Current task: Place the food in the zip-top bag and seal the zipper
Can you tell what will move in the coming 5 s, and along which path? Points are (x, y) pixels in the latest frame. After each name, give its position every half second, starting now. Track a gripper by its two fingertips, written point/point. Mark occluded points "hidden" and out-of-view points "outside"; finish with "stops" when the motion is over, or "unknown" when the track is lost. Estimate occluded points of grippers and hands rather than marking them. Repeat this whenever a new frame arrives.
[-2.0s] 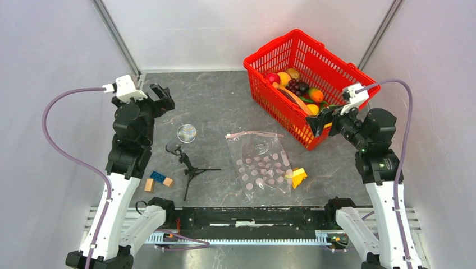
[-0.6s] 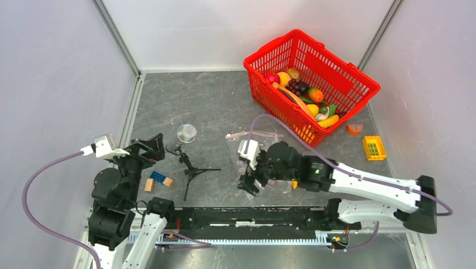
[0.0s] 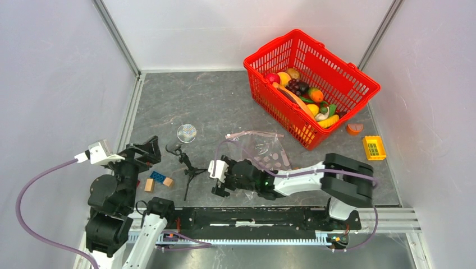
microphone on black tripod: (187, 158) (187, 158) (178, 137) (177, 113) (177, 97) (177, 97) (177, 97) (177, 97) (175, 92) stops
robot's left gripper: (134, 144)/(154, 135) (134, 147)/(154, 138) (135, 148)/(155, 140) (134, 152)/(154, 144) (144, 154)/(163, 146) (165, 153)/(182, 145) (181, 151)/(197, 142) (185, 134)/(201, 126) (187, 117)/(201, 109) (191, 123)/(204, 115) (201, 140)/(213, 134)
robot's right gripper: (214, 187)/(219, 166) (196, 172)/(204, 153) (190, 152)/(203, 137) (192, 120)/(208, 114) (192, 121)/(208, 114) (199, 127)/(214, 114) (237, 161)/(252, 147) (247, 169)/(264, 157) (265, 159)/(285, 151) (270, 155)/(285, 150) (269, 155)/(269, 155)

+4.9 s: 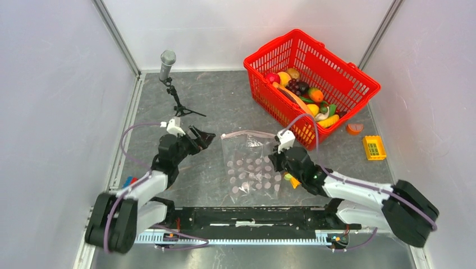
clear zip-top bag with pink dots: (252, 165) (244, 172) (241, 178) (243, 178) (242, 179) (241, 179) (240, 180) (238, 176) (238, 174) (239, 173) (239, 132)
robot's left gripper: (201, 140)/(213, 134) (200, 120)/(213, 122) (224, 133)/(230, 144) (230, 139)/(236, 152) (231, 135)/(237, 148) (233, 144)/(235, 152) (234, 155)/(235, 157) (232, 155)/(232, 155) (236, 158)/(236, 158) (233, 138)/(236, 162) (203, 106)/(221, 123)
robot's right gripper: (269, 155)/(269, 155) (261, 163)/(261, 163) (259, 175)/(259, 175) (259, 178)/(259, 178) (259, 179)/(259, 179) (260, 178)/(260, 178) (261, 176)/(261, 176) (257, 172)/(266, 151) (251, 156)/(258, 138) (255, 156)/(255, 156) (266, 128)/(266, 128)

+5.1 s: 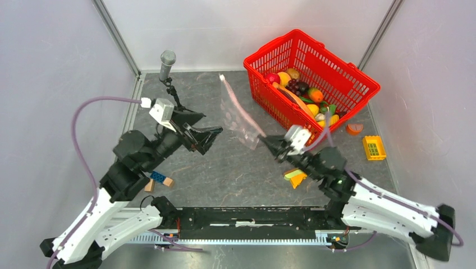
clear zip-top bag with pink dots: (239, 116) (245, 136) (245, 137) (245, 138) (247, 137) (248, 136) (249, 137) (248, 137) (245, 136) stops
robot's left gripper: (205, 114)/(222, 126) (209, 138)/(223, 138) (213, 148)/(225, 146) (219, 146)/(229, 143) (227, 145)/(227, 145) (231, 146)/(231, 146) (231, 147)/(231, 147) (231, 147)/(231, 147) (229, 146)/(229, 146) (222, 145)/(231, 147) (223, 147)/(232, 149)
robot's right gripper: (257, 135)/(257, 135) (257, 156)/(257, 156) (253, 160)/(253, 160) (251, 164)/(251, 164) (250, 169)/(251, 167) (234, 172)/(243, 160) (235, 170)/(242, 161) (237, 167)/(243, 161) (240, 163)/(242, 162) (244, 158)/(244, 158) (244, 157)/(244, 157)

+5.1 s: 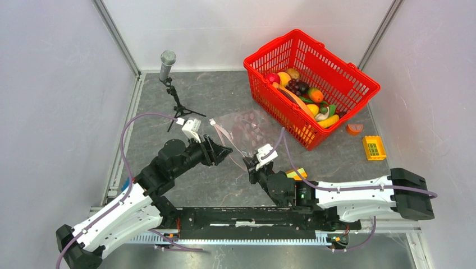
clear zip-top bag with pink dots: (242, 137) (241, 140) (236, 141) (227, 138) (227, 141) (225, 138) (228, 137) (219, 140) (214, 146) (215, 151) (212, 150)
robot's left gripper: (223, 147)/(231, 149) (223, 147)/(227, 148) (214, 143)/(214, 143) (211, 135)/(211, 135) (218, 140)/(218, 140) (208, 143)/(217, 146) (215, 150)/(218, 150) (209, 139)/(209, 139) (209, 147)/(209, 147) (218, 149)/(218, 149) (222, 149)/(222, 149)
robot's right gripper: (244, 157)/(244, 157) (243, 158)/(243, 158) (247, 155)/(247, 155) (237, 150)/(237, 150) (228, 142)/(228, 142) (233, 139)/(233, 139) (231, 140)/(231, 140) (221, 144)/(221, 144) (228, 148)/(228, 148) (240, 159)/(252, 153) (250, 162)/(264, 149)

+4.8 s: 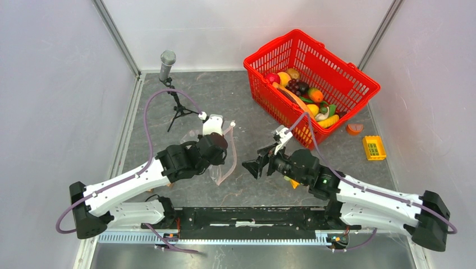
clear zip-top bag with pink dots: (211, 151) (213, 148) (218, 144) stops
orange and dark red meat slab: (293, 101) (293, 101) (293, 101) (293, 101) (293, 101) (292, 98) (297, 91) (308, 67) (269, 111) (260, 151) (255, 171)
robot's left gripper: (220, 150)/(220, 150) (227, 147)/(227, 147) (229, 143)/(229, 143) (233, 144)/(233, 144) (231, 146)/(231, 146) (232, 146)/(232, 146) (230, 147)/(230, 147) (230, 148)/(230, 148) (229, 147)/(229, 147) stops
robot's right gripper: (243, 162)/(257, 151) (269, 150)/(289, 139) (290, 88)/(316, 82) (311, 84)/(327, 81) (299, 106)/(311, 101) (296, 112)/(299, 110) (304, 97)/(307, 95) (313, 80)/(317, 79) (279, 115)/(282, 113) (267, 156)/(270, 154) (264, 177)/(267, 175)

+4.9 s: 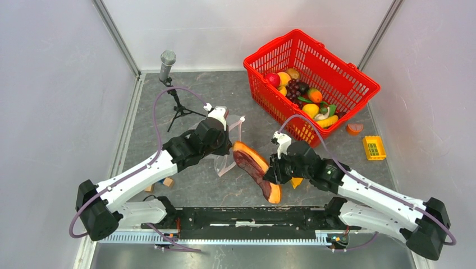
clear zip-top bag with pink dots: (219, 144) (219, 148) (225, 155) (225, 157) (221, 154) (224, 157) (225, 158) (227, 157) (233, 157) (239, 153) (240, 149)
orange and dark red meat slab: (257, 172) (252, 169) (249, 169) (243, 164) (239, 158) (240, 161) (240, 162) (240, 160) (239, 155) (233, 145) (241, 140)
robot's left gripper: (230, 144)/(230, 144) (228, 148)/(228, 148) (239, 157)/(239, 157) (246, 166)/(246, 166) (245, 163)/(245, 163) (245, 159)/(245, 159) (245, 159)/(245, 159) (244, 160)/(244, 160) (247, 164)/(247, 164) (254, 161)/(254, 161) (243, 158)/(243, 158)
robot's right gripper: (264, 177)/(267, 175) (262, 172)/(266, 170) (255, 173)/(258, 172) (247, 166)/(250, 165) (247, 164)/(256, 160) (255, 178)/(263, 175) (250, 178)/(256, 177) (253, 179)/(253, 179) (253, 170)/(253, 170) (245, 158)/(246, 158) (247, 157)/(247, 157)

